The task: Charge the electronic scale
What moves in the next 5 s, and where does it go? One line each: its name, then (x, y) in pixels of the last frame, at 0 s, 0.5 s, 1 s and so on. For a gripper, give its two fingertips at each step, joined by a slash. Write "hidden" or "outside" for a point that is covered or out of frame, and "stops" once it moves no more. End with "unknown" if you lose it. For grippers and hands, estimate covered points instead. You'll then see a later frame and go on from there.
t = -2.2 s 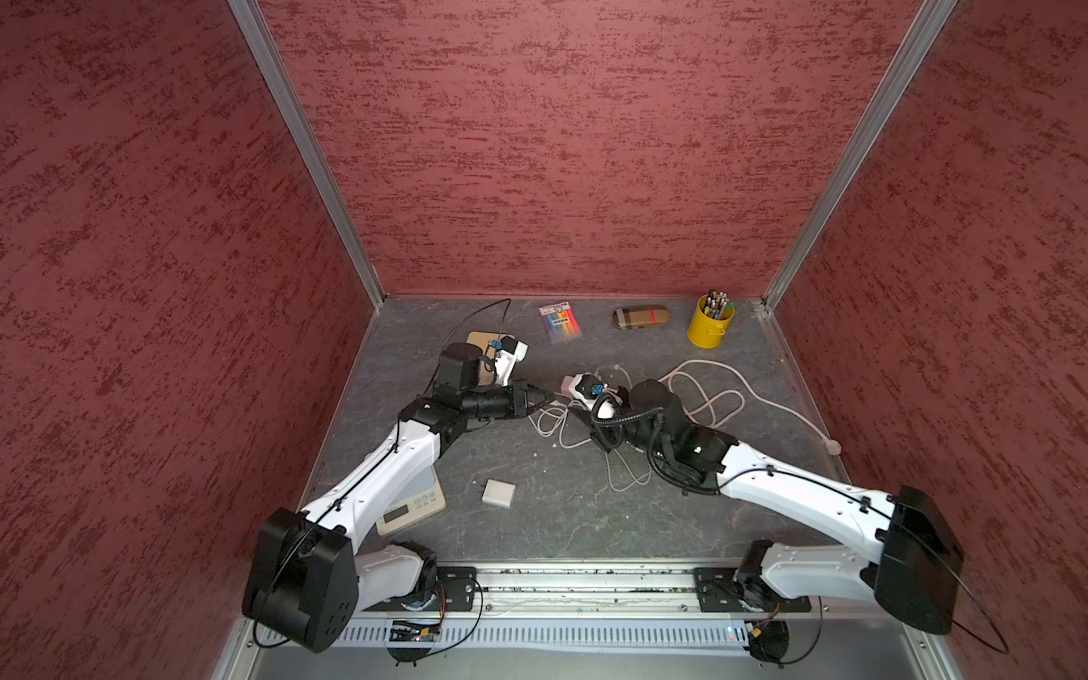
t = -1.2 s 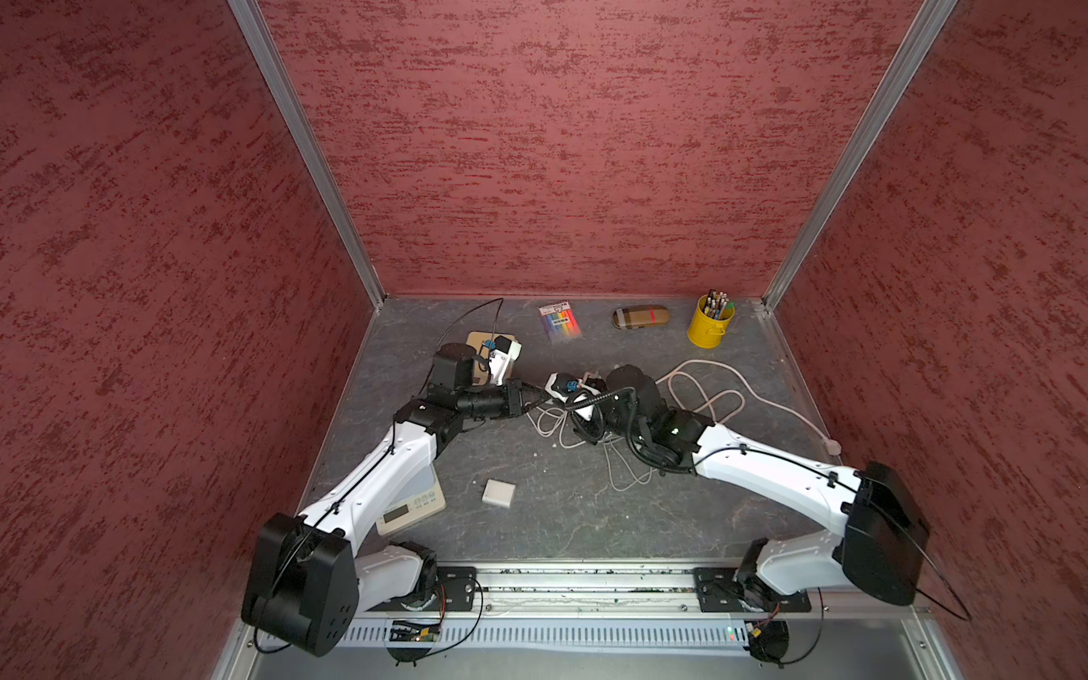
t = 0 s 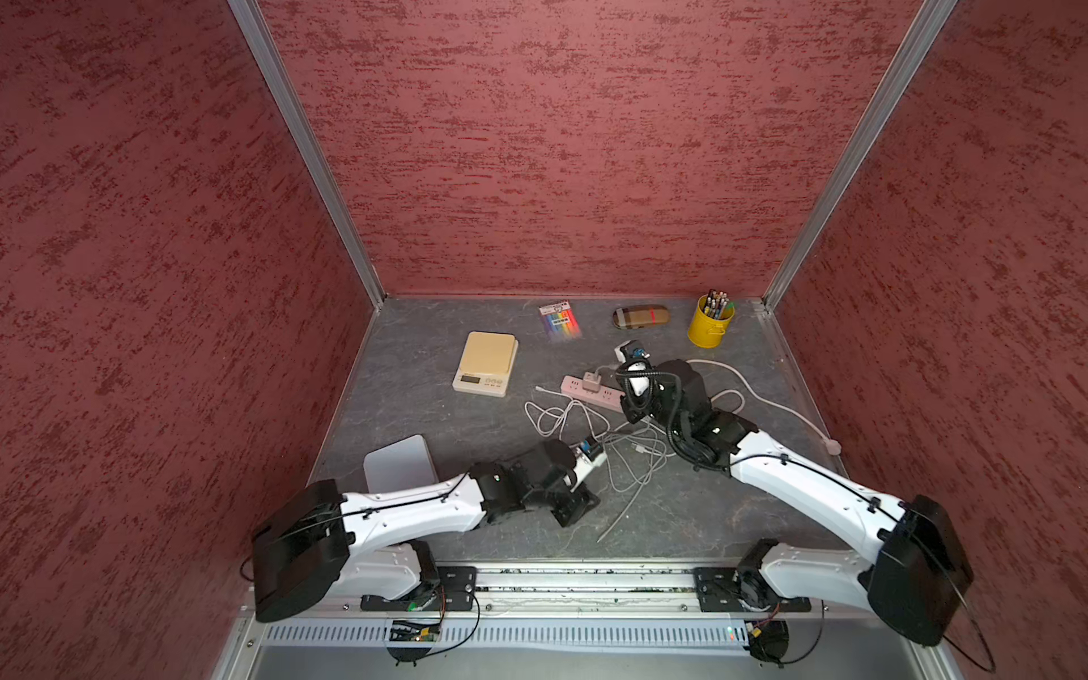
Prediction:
robot's left gripper: (584, 486)/(597, 501) (609, 521)/(620, 539) (591, 509)/(592, 510) (562, 425)/(563, 425) (561, 436)/(562, 436) (549, 424)/(557, 428) (523, 399)/(531, 401) (533, 400)/(533, 400) stops
robot's right gripper: (615, 378)/(618, 376) (630, 374)/(634, 372) (630, 377)/(643, 371) (608, 403)/(622, 378) (580, 434)/(584, 408) (561, 418)/(561, 417) (559, 414)/(560, 413) (562, 412)/(563, 411) (560, 410)/(567, 392) (545, 407)/(548, 393) (539, 403)/(540, 398)

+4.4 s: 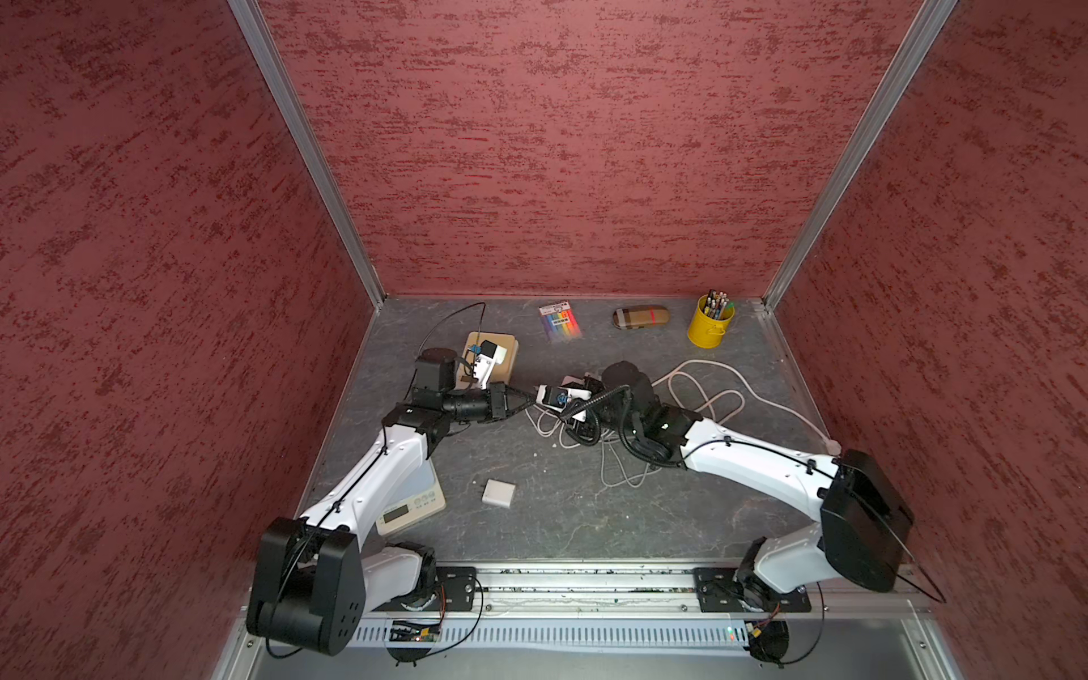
robot's left gripper: (534, 399)/(534, 399) (533, 399)/(534, 399) (531, 398)/(532, 398) (474, 365)/(488, 355) (458, 359)/(476, 350) (458, 372)/(476, 363) (457, 374)/(475, 367) (445, 364)/(463, 356) (451, 375)/(468, 366) stops
robot's right gripper: (546, 405)/(549, 391) (540, 403)/(541, 398) (536, 401)/(537, 399) (511, 384)/(512, 383) (523, 400)/(524, 399) (520, 390)/(521, 389) stops

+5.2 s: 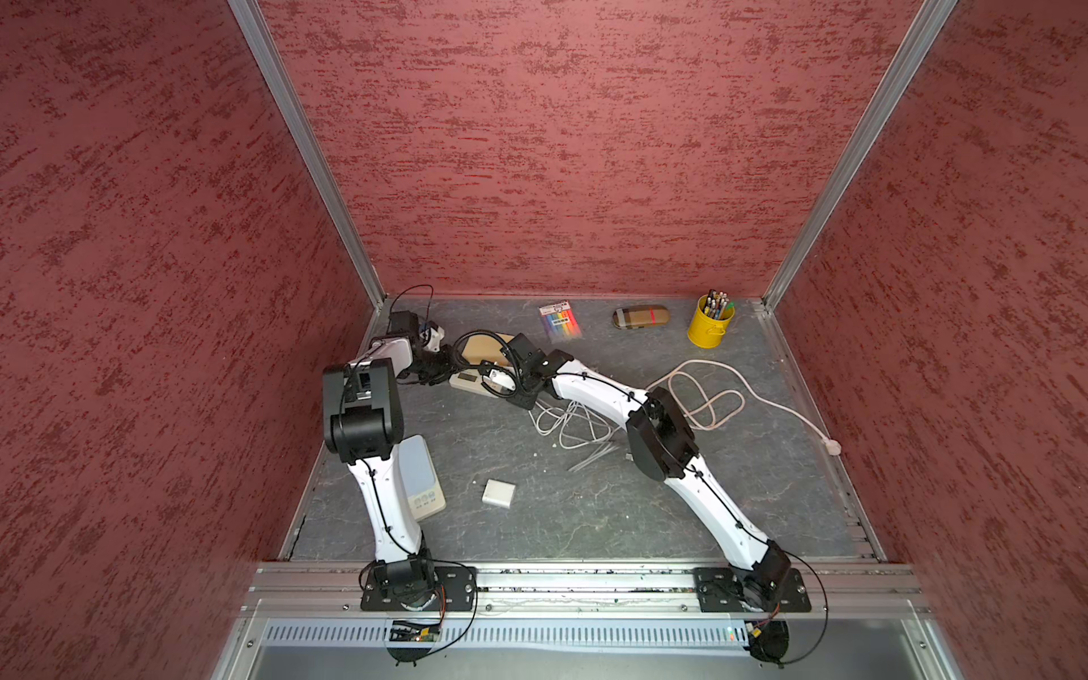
white power adapter: (498, 493) (498, 493) (498, 493) (498, 493) (498, 493) (498, 493) (498, 493) (498, 493) (498, 493) (498, 491) (519, 461)
robot's left gripper: (455, 375)/(470, 368) (463, 379)/(477, 373) (466, 386)/(480, 380) (469, 387)/(481, 381) (457, 379)/(471, 372) (447, 383)/(462, 374) (440, 379)/(458, 369) (468, 426)/(489, 418) (461, 438)/(483, 428) (453, 430)/(474, 419) (461, 404)/(478, 400)
robot's right gripper: (514, 392)/(515, 391) (521, 398)/(521, 397) (525, 400)/(525, 399) (523, 406)/(524, 405) (514, 395)/(515, 392) (503, 395)/(510, 379) (499, 373)/(511, 354) (510, 494)/(526, 453) (501, 509)/(510, 466) (500, 500)/(502, 480) (518, 494)/(520, 473)

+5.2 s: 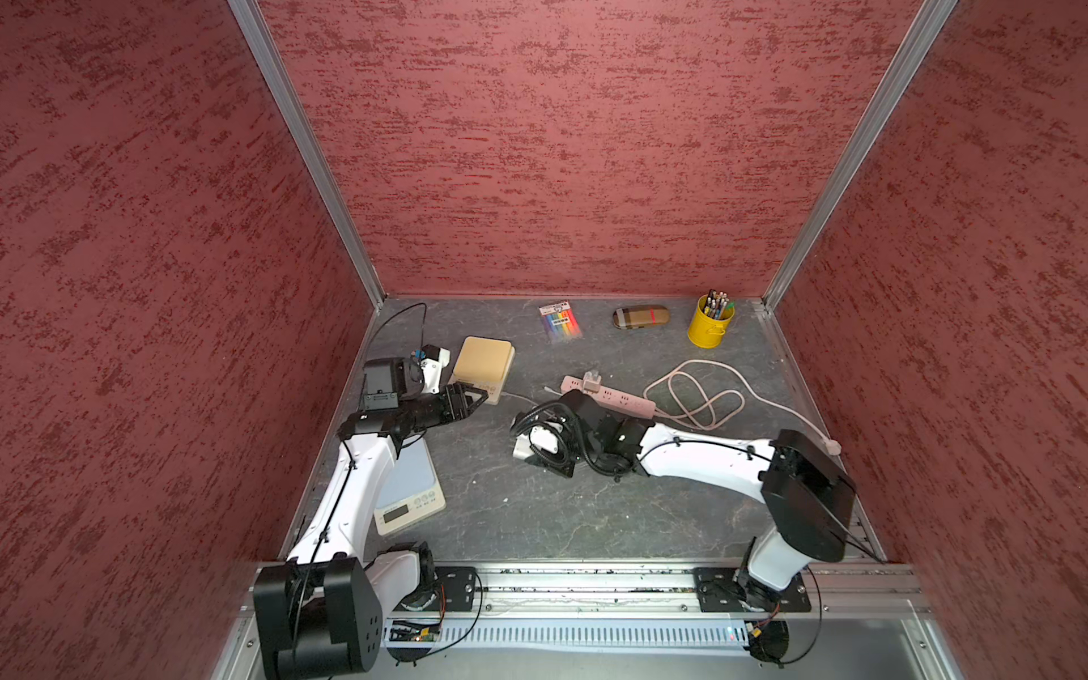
white power adapter: (527, 449) (535, 430) (541, 417) (543, 410) (543, 389) (541, 361) (544, 356) (549, 357) (594, 326) (625, 382) (634, 381)
robot's left gripper: (472, 399)/(486, 395) (522, 416)/(532, 408) (534, 418)/(541, 410) (540, 415)/(543, 410) (532, 385)/(535, 381) (530, 357)/(532, 355) (532, 352)/(534, 350) (538, 355)/(539, 354) (517, 356)/(524, 354) (525, 380)/(538, 375) (526, 384)/(540, 379)
robot's right gripper: (528, 461)/(532, 441) (542, 433)/(550, 414) (541, 432)/(549, 414) (542, 428)/(552, 409) (554, 379)/(575, 361) (559, 366)/(567, 363) (552, 362)/(557, 362) (552, 356)/(552, 356) (587, 325)/(592, 319) (629, 390)/(633, 380) (636, 397)/(639, 389)

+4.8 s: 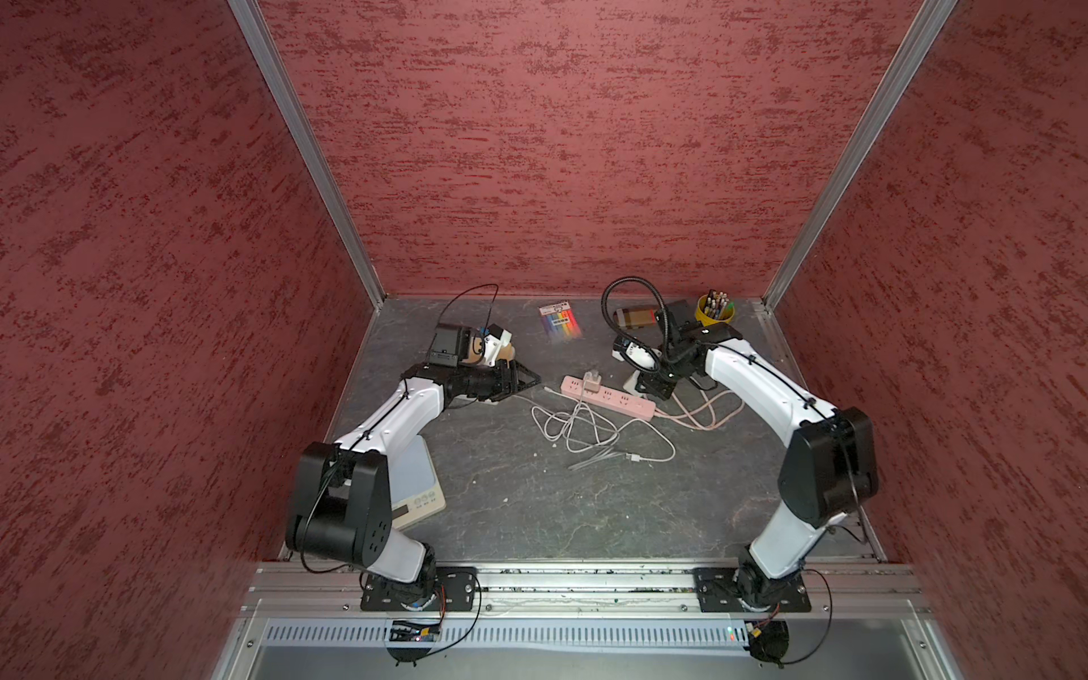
robot's left gripper: (526, 385)/(539, 380) (528, 380)/(541, 374) (529, 382)/(542, 376) (528, 382)/(541, 375) (528, 384)/(541, 376) (526, 383)/(540, 375) (522, 384)/(535, 376) (510, 379)/(525, 371) (519, 361)/(538, 367) (630, 419)/(643, 444) (640, 446)/(647, 464)
robot's right gripper: (638, 389)/(642, 381) (631, 382)/(634, 374) (633, 389)/(635, 381) (631, 392)/(633, 384) (630, 395)/(632, 386) (630, 397)/(632, 389) (627, 400)/(628, 391) (620, 401)/(625, 386) (623, 392)/(634, 371) (687, 377)/(723, 375) (698, 406)/(730, 416)

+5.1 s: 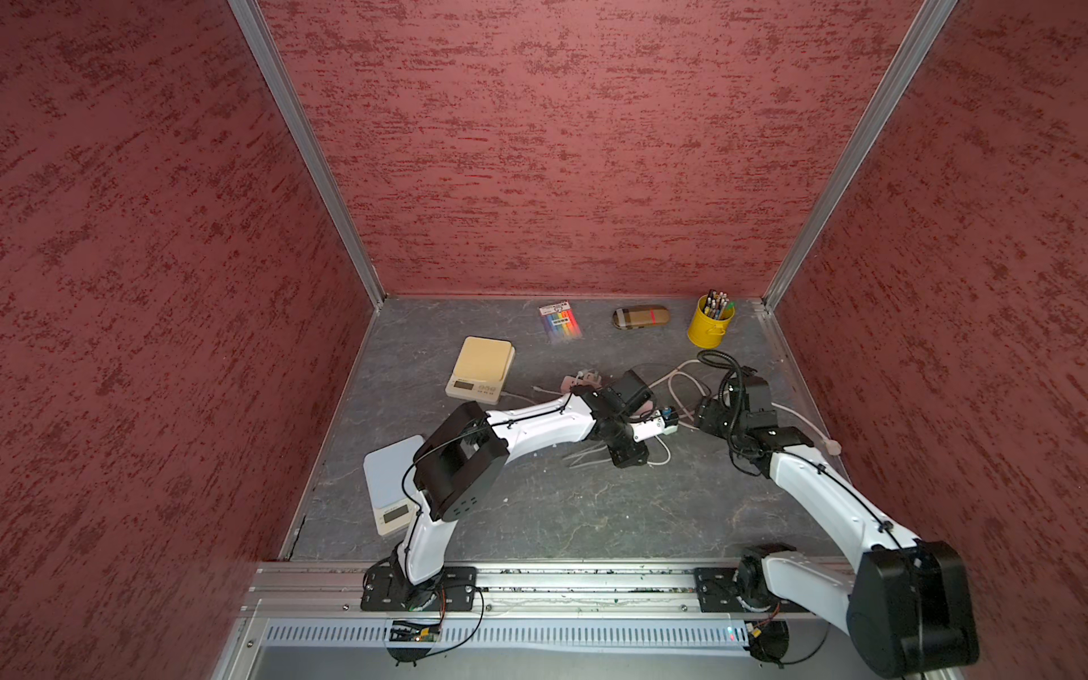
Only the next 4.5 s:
robot's left gripper: (637, 446)/(643, 462) (623, 457)/(628, 471) (625, 467)/(625, 468) (630, 438)/(630, 438) (634, 432)/(634, 433) (599, 409)/(612, 425) (592, 413)/(600, 426) (605, 422)/(607, 425) (610, 413)/(611, 414) (610, 407)/(611, 408)
robot's right gripper: (697, 408)/(729, 418) (690, 412)/(716, 421) (677, 422)/(699, 432) (663, 415)/(678, 429) (641, 412)/(645, 416) (638, 395)/(638, 396) (634, 388)/(634, 388) (630, 386)/(630, 386) (633, 372)/(636, 380) (621, 389)/(630, 401)

